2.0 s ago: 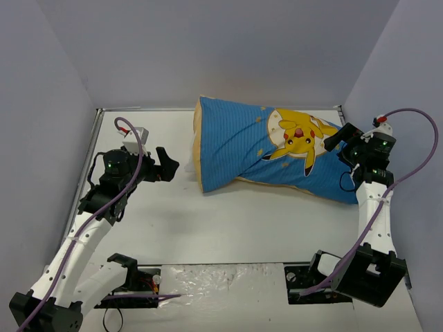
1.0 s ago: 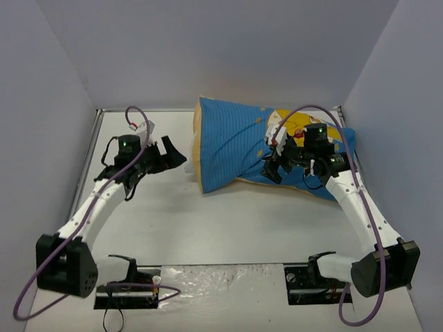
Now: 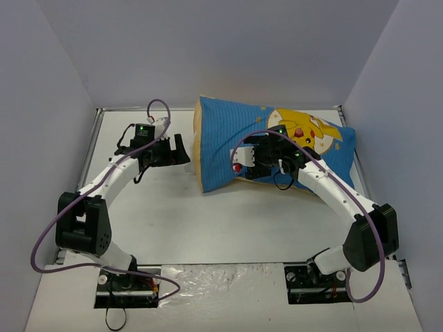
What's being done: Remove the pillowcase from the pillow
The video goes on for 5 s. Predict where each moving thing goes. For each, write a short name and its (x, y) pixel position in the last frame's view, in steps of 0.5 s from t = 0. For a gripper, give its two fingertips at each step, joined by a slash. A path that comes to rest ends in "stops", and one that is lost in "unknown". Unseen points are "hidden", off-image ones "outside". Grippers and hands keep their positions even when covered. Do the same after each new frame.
blue and yellow Pikachu pillowcase: (271, 148) (271, 148) (271, 148) (271, 148) (272, 146) (272, 148) (275, 158) (266, 171) (260, 182) stops
white pillow: (266, 147) (266, 147) (266, 147) (266, 147) (267, 146) (267, 148) (269, 158) (260, 171) (254, 183) stops
robot's left gripper: (174, 162)/(191, 160) (173, 166)/(189, 169) (184, 163)/(197, 166) (185, 165)/(196, 168) (202, 157)/(202, 157) (199, 154)/(199, 154) (191, 162)/(191, 162) (183, 181)/(183, 181) (155, 180)/(171, 177) (164, 180)/(179, 170) (173, 180)/(184, 171)
robot's right gripper: (252, 166)/(252, 146) (252, 165)/(250, 147) (252, 164)/(251, 147) (252, 163)/(251, 146) (253, 168)/(251, 152) (254, 156)/(254, 156) (282, 161)/(282, 161) (283, 182)/(284, 179) (279, 154)/(287, 142) (253, 140)/(274, 135) (256, 139)/(275, 134)

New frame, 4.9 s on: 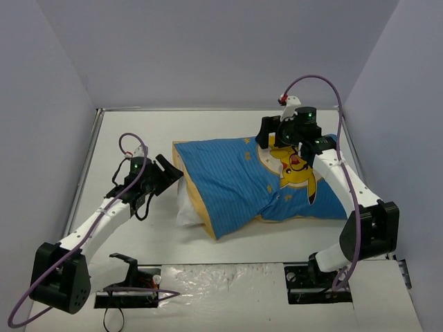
blue and yellow Pikachu pillowcase: (260, 183) (261, 181) (263, 178) (252, 174) (256, 186) (258, 193) (261, 191) (270, 190) (276, 191) (280, 193) (282, 193)
white pillow: (254, 183) (255, 182) (257, 179) (245, 174) (249, 187) (252, 193) (253, 190) (254, 187) (257, 187) (261, 190) (263, 191)
robot's left gripper: (173, 181)/(183, 173) (186, 172)/(196, 161) (201, 158)/(201, 157) (193, 144)/(194, 144) (198, 165)/(199, 166) (201, 172)/(202, 172) (204, 160)/(205, 161) (200, 147)/(201, 147) (208, 160)/(208, 161) (212, 165)/(212, 166) (219, 168)/(219, 169)
robot's right gripper: (256, 139)/(275, 135) (256, 141)/(274, 134) (255, 149)/(271, 140) (272, 132)/(294, 121) (260, 143)/(271, 123) (241, 163)/(248, 144) (255, 147)/(255, 147) (293, 136)/(293, 136) (280, 152)/(280, 151) (261, 121)/(276, 104) (238, 120)/(251, 104)

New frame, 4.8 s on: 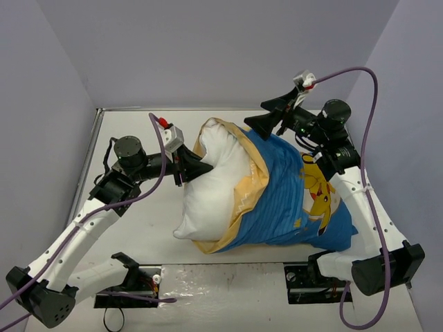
blue and yellow Pikachu pillowcase: (281, 194) (282, 193) (283, 192) (278, 193) (267, 194) (261, 191) (249, 188) (237, 183) (232, 179) stops
white pillow: (262, 191) (264, 191) (266, 190) (259, 188) (245, 185) (240, 184) (228, 182) (217, 178) (213, 176) stops
robot's left gripper: (213, 167)/(214, 168) (223, 168)/(223, 169) (224, 168)/(224, 169) (220, 166)/(221, 167) (195, 148)/(196, 149) (182, 150)/(182, 150) (169, 152)/(169, 152) (156, 154)/(156, 153) (148, 156)/(149, 156) (152, 156)/(152, 156) (152, 156)/(153, 156)
robot's right gripper: (247, 121)/(260, 107) (230, 128)/(242, 112) (238, 115)/(238, 115) (251, 123)/(251, 123) (264, 129)/(271, 124) (282, 135)/(305, 120) (337, 167)/(360, 169) (293, 175)/(306, 174) (274, 151)/(281, 149) (287, 157)/(303, 156) (291, 162)/(291, 162)

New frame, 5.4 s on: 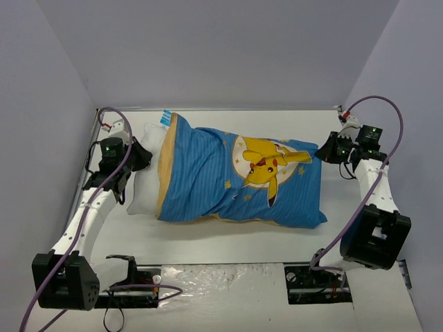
blue and yellow Pikachu pillowcase: (237, 175) (243, 174) (244, 175) (244, 172) (242, 166) (247, 160) (250, 155) (254, 151) (255, 149) (261, 152) (260, 159)
white pillow: (217, 173) (222, 174) (226, 175) (228, 173) (227, 170) (232, 166) (233, 160) (237, 156) (238, 153) (242, 153) (242, 158)
robot's left gripper: (150, 154)/(151, 154) (148, 156)/(148, 156) (143, 156)/(155, 148) (127, 158)/(146, 152) (134, 190)/(155, 182) (148, 199)/(168, 195) (156, 200)/(176, 205) (178, 188)/(194, 209) (190, 186)/(198, 211) (183, 170)/(183, 170) (173, 154)/(173, 154)
robot's right gripper: (316, 153)/(316, 153) (334, 152)/(334, 152) (328, 151)/(338, 149) (291, 185)/(301, 161) (275, 182)/(278, 177) (293, 153)/(293, 153) (286, 149)/(286, 149) (293, 141)/(293, 141) (292, 142)/(292, 142) (293, 144)/(293, 144) (294, 145)/(305, 134)

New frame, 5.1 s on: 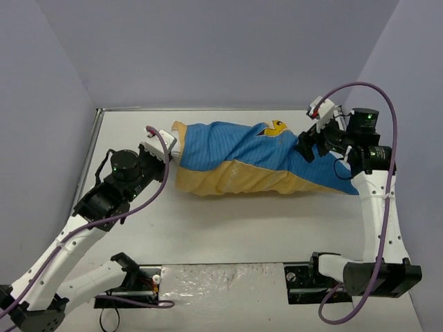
blue and yellow Pikachu pillowcase: (260, 160) (261, 158) (264, 156) (265, 158) (266, 169) (277, 170) (274, 166) (264, 153) (262, 143) (257, 132) (259, 130)
white pillow: (242, 158) (243, 158) (245, 156) (244, 158) (241, 171) (242, 172) (238, 168) (231, 155) (232, 145) (233, 132) (234, 129)
robot's left gripper: (171, 154)/(171, 154) (174, 158)/(175, 158) (179, 152)/(179, 152) (175, 143)/(175, 143) (170, 150)/(170, 150) (170, 154)/(170, 154) (169, 149)/(169, 149) (160, 134)/(161, 133) (136, 131)/(161, 129) (145, 165)/(169, 165) (149, 165)/(173, 168)
robot's right gripper: (295, 146)/(309, 132) (297, 182)/(305, 161) (295, 172)/(300, 162) (302, 157)/(302, 157) (337, 146)/(337, 146) (368, 160)/(368, 160) (351, 161)/(351, 161) (322, 128)/(322, 128) (315, 127)/(341, 125) (290, 169)/(304, 148) (283, 174)/(291, 152)

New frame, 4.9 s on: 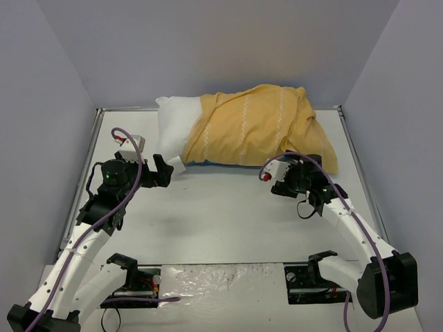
blue and yellow Pikachu pillowcase: (259, 130) (259, 130) (259, 130) (259, 130) (258, 131) (259, 133) (266, 135) (281, 129) (281, 136) stops
white pillow: (234, 129) (234, 129) (234, 129) (234, 129) (234, 129) (235, 131) (240, 132) (250, 126) (253, 133) (256, 134) (256, 135)
robot's left gripper: (149, 165)/(173, 167) (150, 165)/(173, 169) (151, 165)/(174, 170) (155, 166)/(178, 177) (152, 166)/(176, 178) (152, 167)/(176, 179) (153, 168)/(177, 180) (157, 166)/(179, 182) (171, 137)/(186, 158) (182, 128)/(191, 150) (188, 138)/(189, 139)
robot's right gripper: (284, 182)/(293, 160) (273, 176)/(276, 155) (275, 159)/(275, 159) (281, 142)/(294, 127) (259, 179)/(262, 162) (263, 167)/(264, 165) (274, 141)/(274, 141) (285, 134)/(285, 134) (288, 143)/(288, 143) (292, 146)/(292, 146) (291, 149)/(291, 149)

